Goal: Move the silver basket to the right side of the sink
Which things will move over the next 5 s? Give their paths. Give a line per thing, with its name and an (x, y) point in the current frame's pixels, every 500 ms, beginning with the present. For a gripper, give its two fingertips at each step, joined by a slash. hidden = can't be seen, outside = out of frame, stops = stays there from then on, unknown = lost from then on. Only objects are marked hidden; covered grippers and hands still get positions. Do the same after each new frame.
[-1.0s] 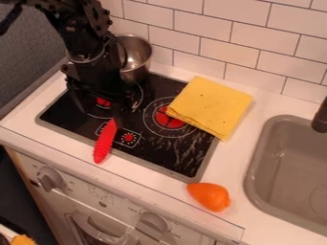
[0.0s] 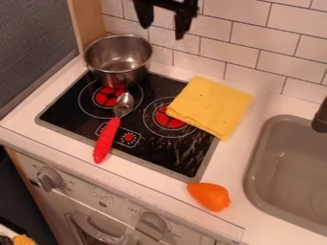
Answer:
silver metal bowl: (118, 60) (118, 60) (118, 60) (117, 60) (97, 61) (150, 63) (203, 65) (212, 80) (220, 89) stops
black robot gripper: (146, 28)/(179, 39) (141, 51)/(171, 64) (126, 70)/(155, 88) (127, 72)/(141, 82) (122, 71)/(128, 75) (177, 79)/(184, 84) (231, 87)/(239, 93) (236, 98)/(245, 105) (236, 109)/(252, 122) (234, 109)/(267, 130) (236, 110)/(270, 131)

